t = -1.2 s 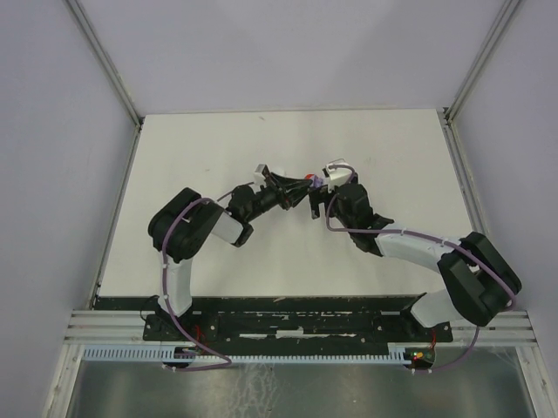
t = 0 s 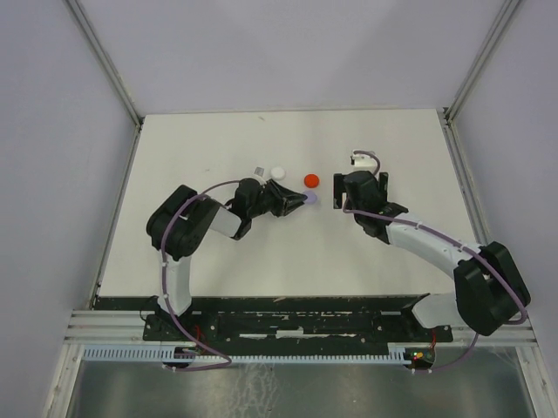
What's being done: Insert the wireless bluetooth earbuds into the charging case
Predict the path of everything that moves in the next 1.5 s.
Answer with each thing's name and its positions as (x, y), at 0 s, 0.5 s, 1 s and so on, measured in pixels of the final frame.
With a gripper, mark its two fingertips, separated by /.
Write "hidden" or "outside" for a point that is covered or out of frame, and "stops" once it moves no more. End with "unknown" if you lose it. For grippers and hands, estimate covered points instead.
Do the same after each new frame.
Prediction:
lavender round charging case: (310, 198) (287, 196) (261, 189) (254, 193)
robot's left gripper: (304, 201)/(306, 197) (269, 195)/(270, 191) (255, 192)/(257, 188) (247, 198)/(252, 189)

